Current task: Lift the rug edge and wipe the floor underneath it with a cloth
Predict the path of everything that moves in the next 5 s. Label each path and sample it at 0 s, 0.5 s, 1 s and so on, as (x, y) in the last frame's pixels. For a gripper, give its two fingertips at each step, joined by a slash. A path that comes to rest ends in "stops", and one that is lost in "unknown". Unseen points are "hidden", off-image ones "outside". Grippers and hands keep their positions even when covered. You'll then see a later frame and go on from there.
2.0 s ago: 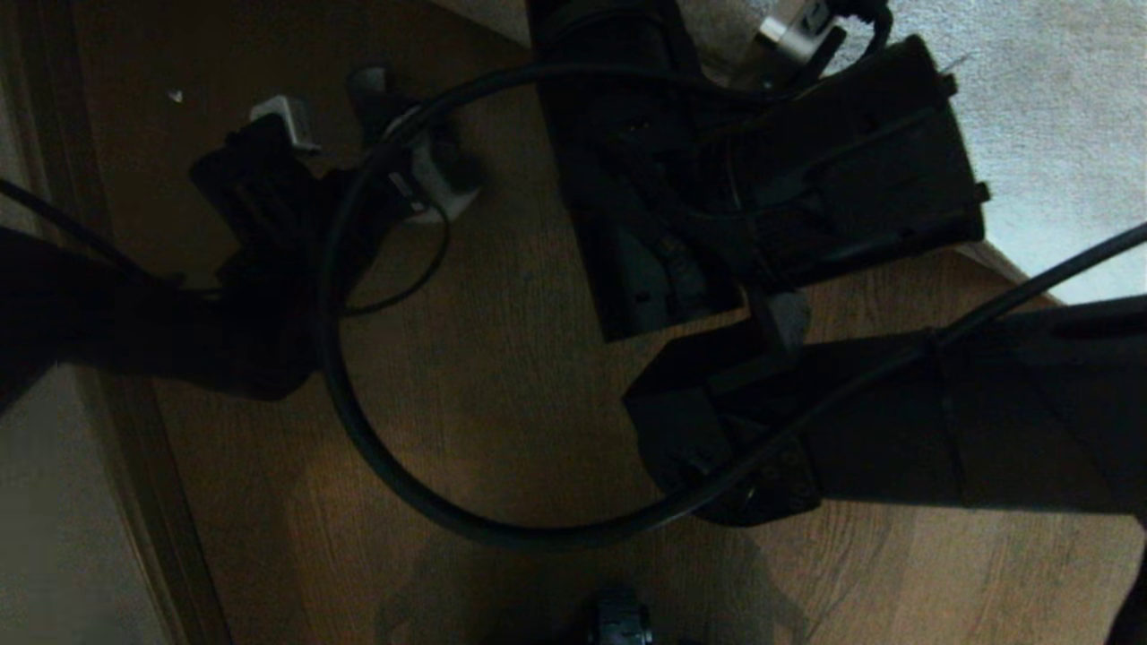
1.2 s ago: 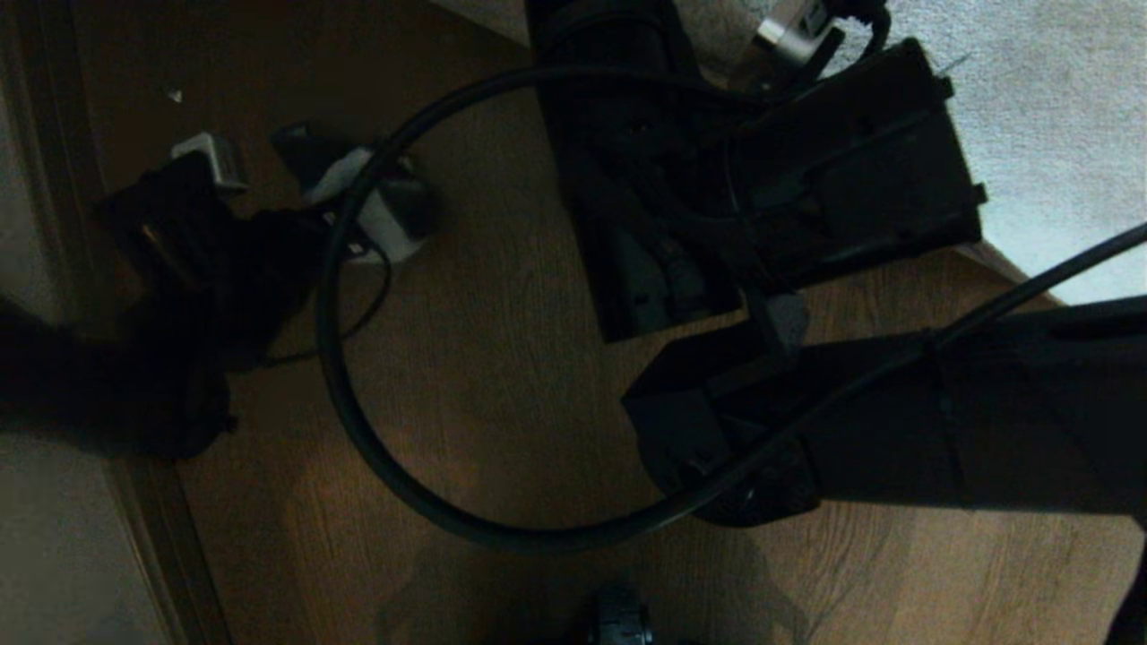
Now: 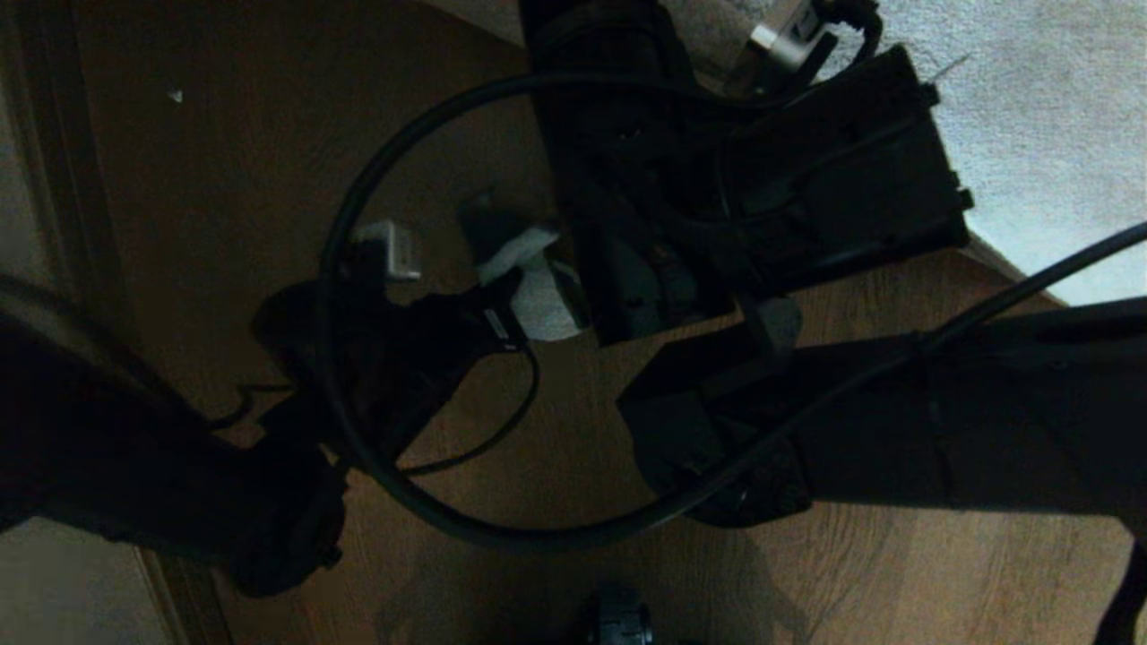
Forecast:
grey cleaning cloth: (527, 269) (536, 239) (502, 208) (471, 184) (437, 169) (396, 152) (425, 147) (475, 145) (470, 130) (448, 120) (399, 116)
robot's left gripper: (519, 273)/(523, 273) (533, 242)/(537, 241) (483, 211)/(486, 209) (464, 191)/(468, 190) (413, 172)/(417, 171) (351, 136)/(354, 134) (419, 144)/(423, 143) (472, 146)/(476, 144) (463, 125)/(466, 123) (446, 119)/(449, 117) (391, 120)/(394, 119)

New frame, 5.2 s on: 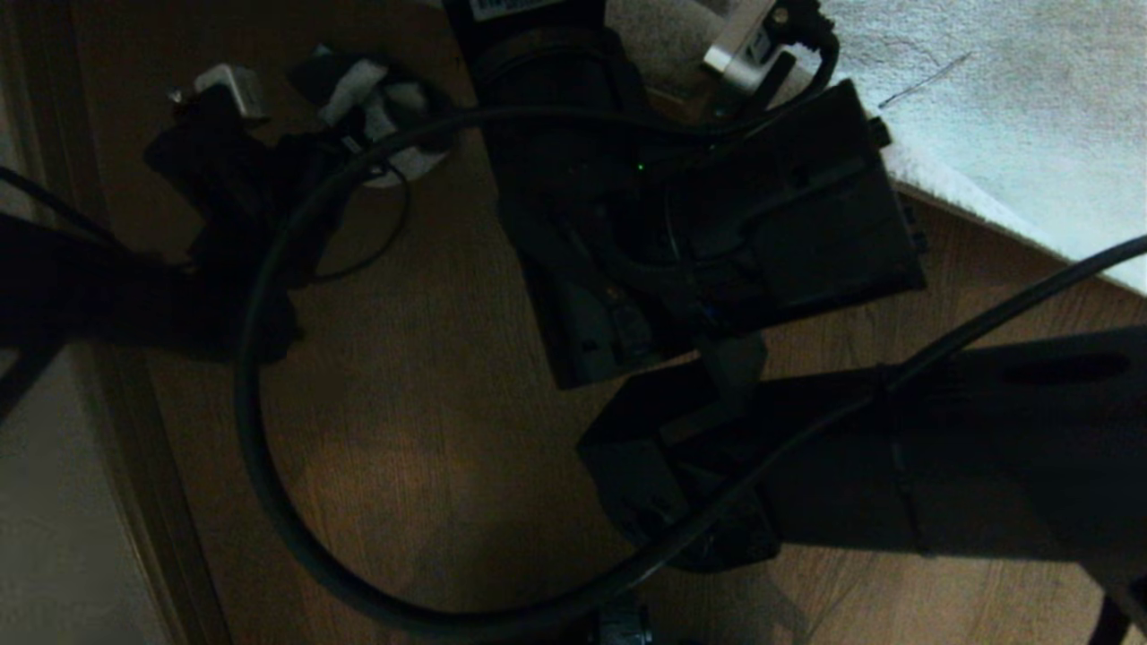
grey cleaning cloth: (375, 115) (345, 145) (417, 212) (516, 256) hidden (486, 184) (470, 161) (433, 147) (406, 153) (413, 167) (440, 183)
robot's left gripper: (362, 119)/(366, 118) (326, 140)/(329, 138) (407, 234)/(410, 233) (520, 245)/(524, 244) (539, 213)/(543, 212) (496, 186)/(499, 185) (459, 173)/(462, 172) (409, 169)/(413, 168) (381, 171)/(385, 169) (447, 224)/(450, 223) (519, 235)/(523, 234)

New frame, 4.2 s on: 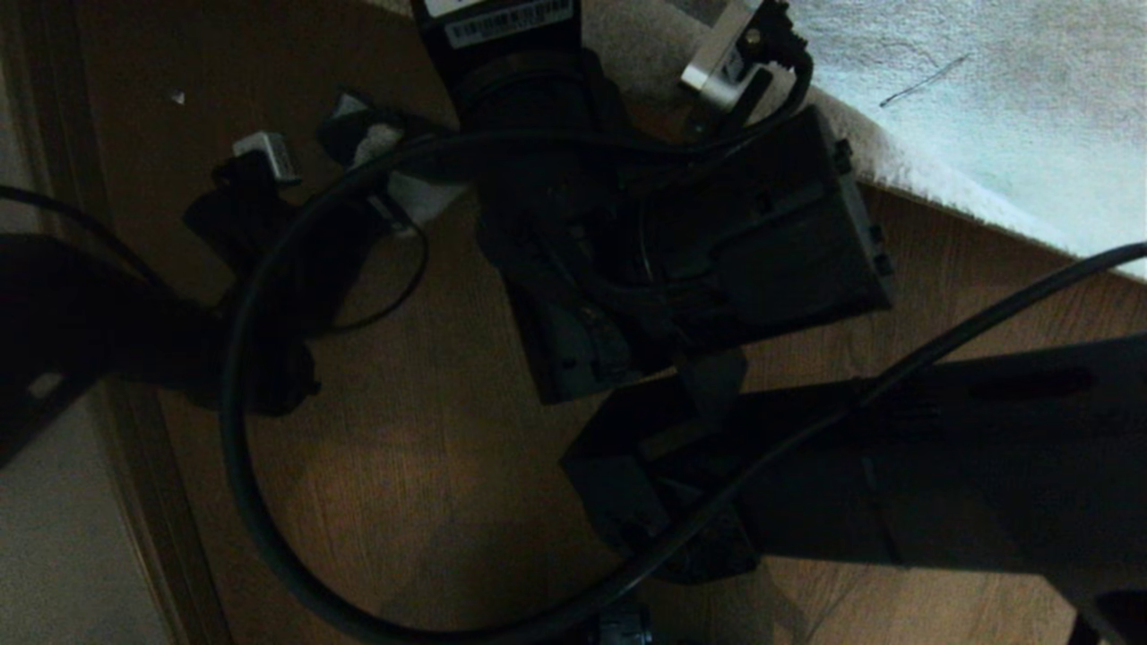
grey cleaning cloth: (396, 158) (424, 174) (451, 190) (450, 191) (397, 189) (359, 261) (322, 333) (278, 381) (236, 423) (205, 493) (175, 563)
light grey rug: (857, 102) (855, 102) (854, 102) (848, 101) (833, 98) (827, 97) (820, 95) (812, 95) (805, 95) (800, 95) (795, 95)
robot's left gripper: (389, 181)/(392, 180) (496, 241)/(500, 240) (502, 221)/(505, 220) (419, 199)/(422, 198) (375, 173)/(379, 172) (331, 238)/(335, 237) (303, 316)/(307, 315) (258, 389)/(263, 388) (193, 407)/(198, 406) (146, 470)/(152, 469) (119, 625)/(125, 626)

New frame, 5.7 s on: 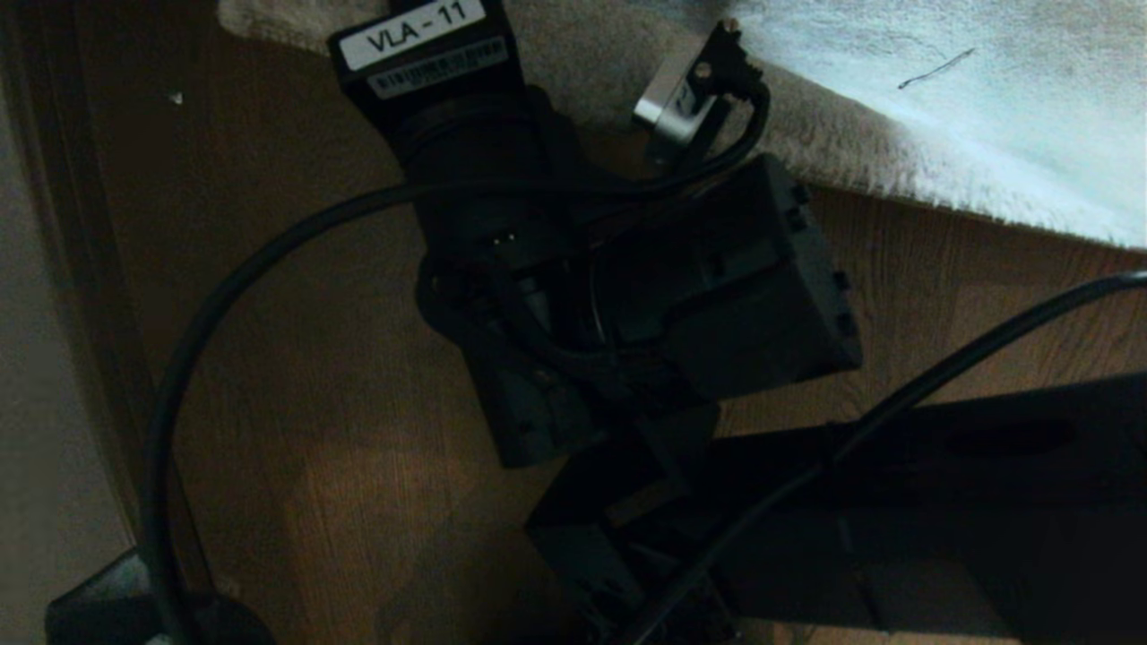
grey cleaning cloth: (154, 609) (152, 609) (122, 606) (111, 600) stops
light grey rug: (792, 95) (789, 95) (769, 100) (763, 106) (767, 119) (789, 136) (812, 147) (820, 147) (818, 147) (810, 153) (802, 159)
robot's right gripper: outside outside outside/(359, 20) (334, 22)/(355, 48) (395, 82)/(410, 103) (467, 104)/(477, 121) (535, 94)/(541, 110) (551, 78)/(561, 109) (535, 61)/(560, 135) (456, 60)/(492, 158) (326, 119)/(399, 220)

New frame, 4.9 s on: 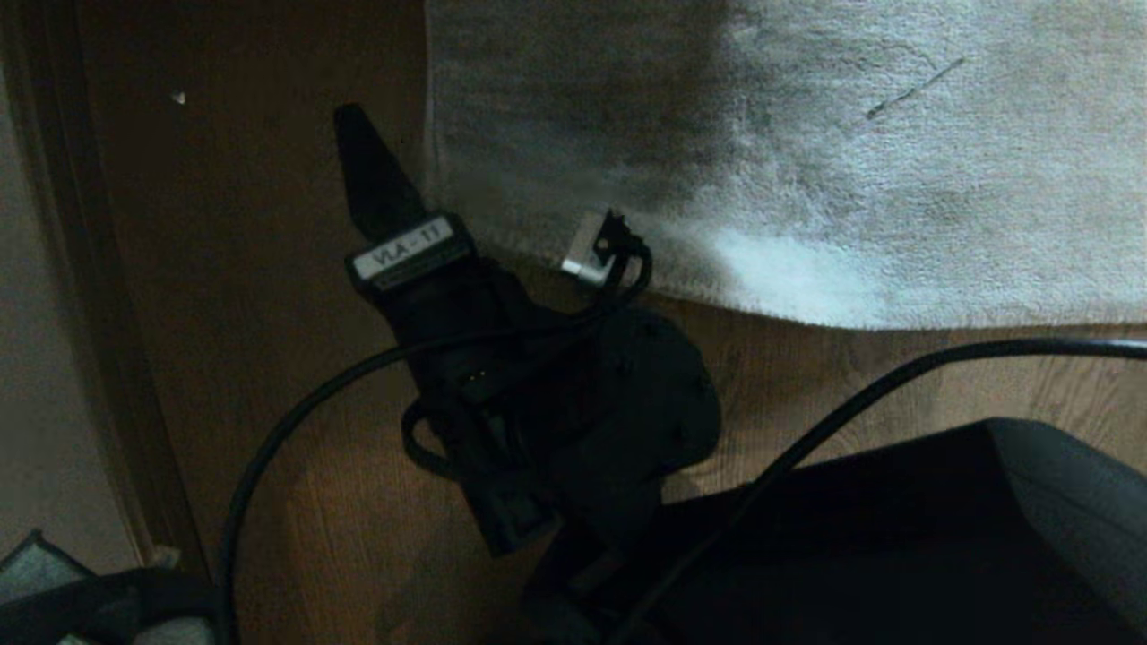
robot's right gripper: (336, 106)/(404, 209) (322, 204)/(404, 282) (335, 255)/(410, 314) (373, 314)/(385, 322) (393, 349)/(395, 349) (443, 342)/(445, 342) (507, 382)/(509, 383) (590, 379)/(592, 380) (638, 320)/(639, 320) (650, 311)/(652, 312) (689, 312)/(691, 312)

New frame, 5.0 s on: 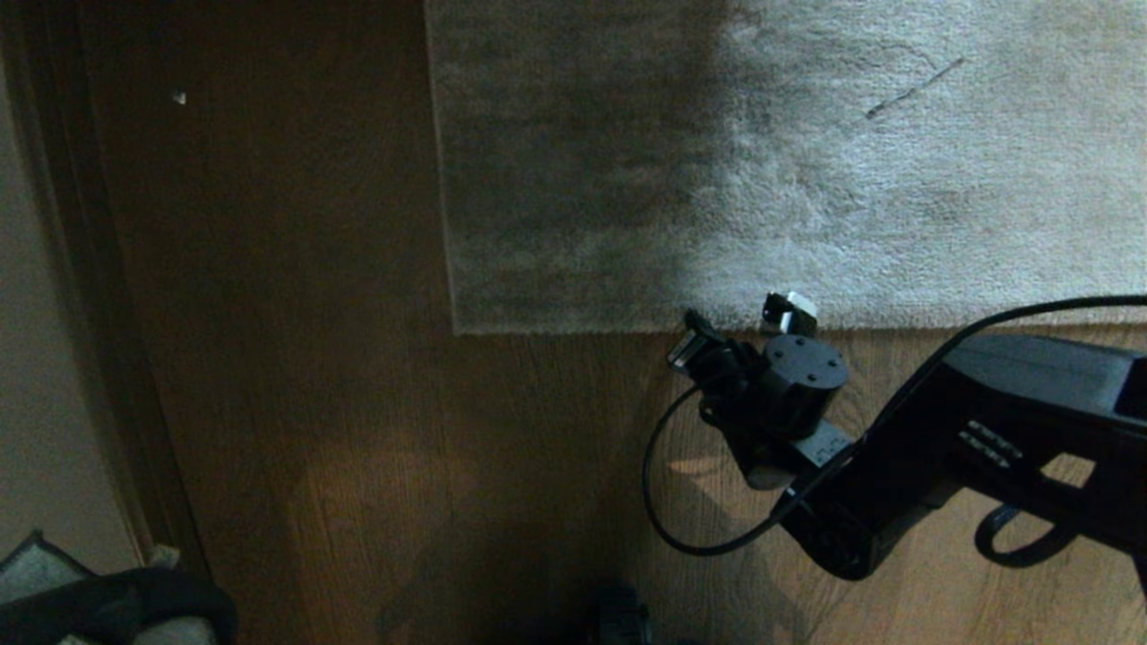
robot's right gripper: (689, 312)/(691, 312) (703, 301)/(705, 301) (690, 291)/(691, 291) (618, 245)/(620, 246) (571, 251)/(572, 252) (566, 262)/(567, 263) (591, 253)/(592, 253) (653, 284)/(654, 285) (837, 305)/(839, 306) (1088, 333)/(1090, 334) outside

